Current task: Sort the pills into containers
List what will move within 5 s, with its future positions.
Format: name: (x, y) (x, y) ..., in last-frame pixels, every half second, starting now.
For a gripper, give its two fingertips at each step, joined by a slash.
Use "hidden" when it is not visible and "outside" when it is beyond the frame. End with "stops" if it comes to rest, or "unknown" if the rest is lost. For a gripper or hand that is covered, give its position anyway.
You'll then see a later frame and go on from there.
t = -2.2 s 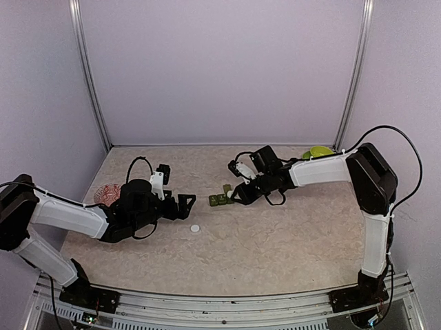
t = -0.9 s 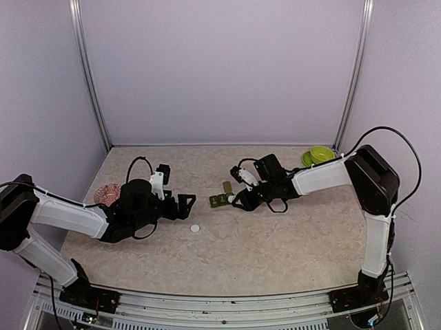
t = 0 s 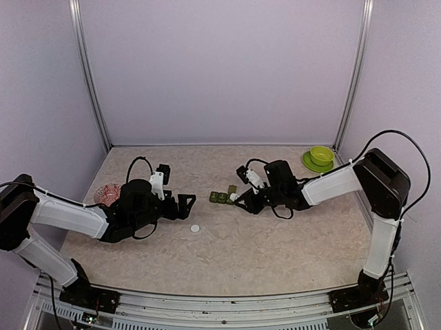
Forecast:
white pill bottle: (239, 199) (248, 193) (261, 185) (277, 176) (293, 168) (292, 169) (291, 169) (290, 171) (289, 172) (287, 174) (284, 176)
robot's left gripper: (171, 192)/(194, 197) (171, 195)/(195, 200) (178, 197)/(201, 202) (183, 207)/(207, 215) (182, 216)/(201, 224) (185, 224)/(201, 231) (187, 226)/(200, 233) (190, 227)/(200, 231) (192, 227)/(199, 230) (196, 222)/(202, 225) (203, 207)/(210, 210)
robot's right gripper: (236, 202)/(241, 198) (242, 200)/(247, 195) (276, 169)/(282, 161) (290, 169)/(296, 162) (287, 172)/(294, 165) (286, 174)/(292, 166) (285, 175)/(291, 167) (284, 175)/(291, 168) (283, 177)/(289, 169) (281, 177)/(287, 170) (278, 181)/(284, 173)

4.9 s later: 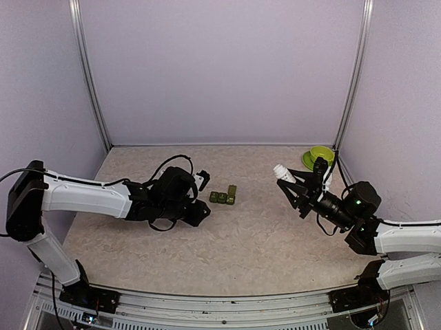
white pill bottle: (285, 175) (281, 178) (274, 182) (269, 187) (264, 190) (256, 191) (249, 192) (246, 193) stops
white bottle cap: hidden (210, 202) (218, 194) (221, 190) (226, 185) (229, 181) (232, 182) (233, 185) (235, 185) (236, 186) (238, 187)
robot's left gripper: (202, 209)/(208, 212) (209, 199)/(215, 202) (215, 193)/(221, 197) (218, 187)/(223, 191) (223, 184)/(228, 187) (227, 179)/(231, 182) (229, 181)/(232, 183) (231, 184)/(234, 187) (233, 184)/(235, 187) stops
robot's right gripper: (279, 181)/(285, 173) (275, 184)/(280, 175) (268, 190)/(273, 181) (263, 194)/(267, 184) (259, 198)/(263, 187) (251, 198)/(255, 187) (242, 200)/(246, 188) (241, 200)/(245, 188) (238, 201)/(242, 189) stops

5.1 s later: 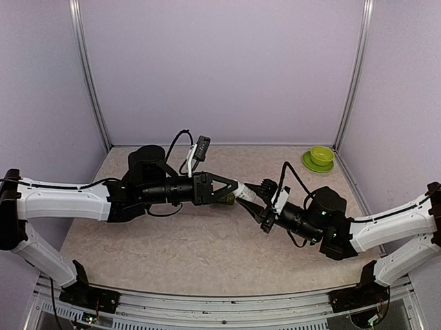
white pill bottle: (245, 193) (242, 195) (245, 191) (243, 188) (237, 187) (232, 187) (224, 189) (225, 192) (231, 191) (236, 189) (236, 192)
white bottle cap: (238, 188) (233, 189) (235, 185) (233, 182) (227, 181) (222, 181) (214, 183) (216, 186) (221, 185) (227, 182) (227, 186)
robot's left gripper: (234, 185)/(237, 186) (230, 186)/(233, 192) (217, 177)/(224, 192) (215, 175)/(229, 177) (222, 176)/(233, 176) (222, 176)/(233, 175) (221, 177)/(233, 177) (217, 172)/(228, 173) (209, 173)/(223, 175) (215, 176)/(224, 178) (221, 181)/(227, 184)
robot's right gripper: (237, 199)/(243, 188) (235, 204)/(239, 193) (239, 198)/(244, 187) (237, 197)/(243, 187) (229, 192)/(236, 182) (224, 192)/(231, 183) (215, 197)/(221, 187) (216, 200)/(222, 190) (225, 194)/(232, 184) (229, 196)/(236, 185) (228, 199)/(234, 188)

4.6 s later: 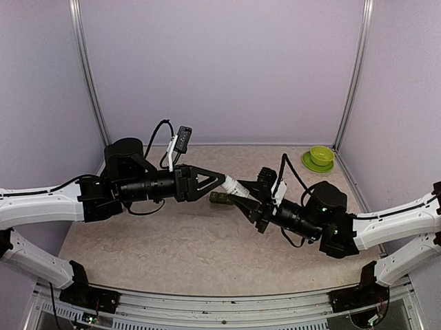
white pill bottle: (237, 189) (236, 192) (236, 193) (240, 198) (241, 202) (241, 206) (241, 210) (241, 207) (242, 204) (242, 202) (240, 206)
white bottle cap: (227, 182) (227, 186) (227, 188) (231, 194) (231, 198) (231, 203) (231, 208) (231, 205) (230, 202) (230, 200) (229, 203)
robot's left gripper: (216, 175)/(224, 178) (222, 181)/(227, 184) (223, 183)/(225, 185) (228, 190)/(230, 192) (227, 201)/(229, 204) (228, 207)/(229, 210) (229, 207)/(231, 210) (226, 207)/(227, 212) (219, 190)/(226, 209) (217, 194)/(225, 194) (224, 199)/(229, 197)
robot's right gripper: (229, 196)/(236, 185) (228, 199)/(234, 188) (227, 201)/(233, 189) (233, 206)/(238, 194) (233, 216)/(236, 204) (234, 221)/(236, 209) (235, 219)/(237, 209) (233, 218)/(233, 211) (238, 202)/(239, 193) (236, 212)/(239, 200) (237, 211)/(240, 199)

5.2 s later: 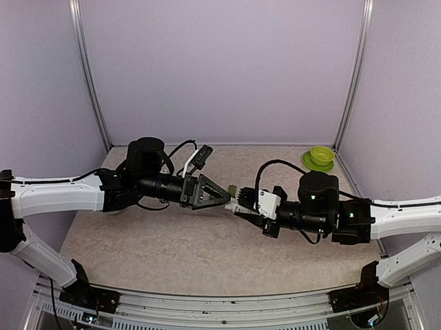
white pill bottle: (239, 208) (237, 209) (238, 214) (238, 215) (236, 209) (238, 209) (239, 208) (238, 211) (237, 215) (236, 220) (237, 213)
white bottle cap: (229, 204) (226, 206) (227, 212) (227, 214) (226, 207) (227, 206) (228, 205) (227, 208) (225, 212) (223, 216) (224, 209)
robot's left gripper: (224, 201)/(230, 198) (226, 200)/(229, 198) (228, 205)/(230, 204) (231, 211)/(236, 215) (225, 198)/(229, 197) (225, 201)/(231, 200) (228, 202)/(231, 200) (228, 202)/(230, 202) (224, 210)/(226, 213) (225, 211)/(225, 220) (227, 213)/(226, 235)
robot's right gripper: (236, 213)/(239, 201) (233, 214)/(236, 201) (233, 218)/(236, 206) (229, 228)/(233, 216) (232, 216)/(236, 205) (237, 211)/(241, 200) (234, 214)/(239, 202) (233, 212)/(237, 201) (227, 224)/(230, 213) (232, 221)/(229, 216) (235, 224)/(231, 221)

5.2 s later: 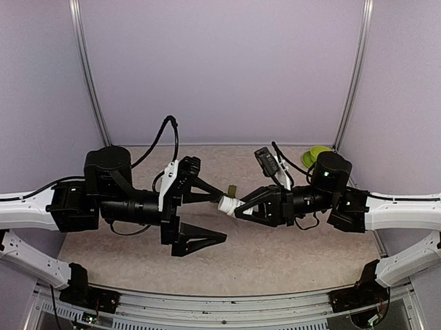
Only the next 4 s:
white pill bottle: (237, 209) (250, 178) (235, 194) (233, 190) (227, 189) (217, 191) (219, 190) (224, 186) (215, 193)
white bottle cap: (225, 205) (241, 174) (225, 189) (223, 185) (217, 184) (208, 186) (208, 184) (213, 180) (205, 187)
robot's left gripper: (223, 196)/(225, 239) (208, 171)/(220, 180) (215, 176)/(223, 171) (218, 179)/(224, 172) (218, 178)/(224, 171) (217, 179)/(222, 172) (213, 176)/(218, 169) (213, 175)/(217, 169) (212, 179)/(217, 173)
robot's right gripper: (236, 211)/(233, 207) (245, 184)/(249, 177) (227, 199)/(235, 190) (226, 193)/(234, 184) (220, 193)/(228, 184) (207, 198)/(215, 189) (214, 192)/(223, 183) (215, 191)/(224, 182) (205, 199)/(213, 190)

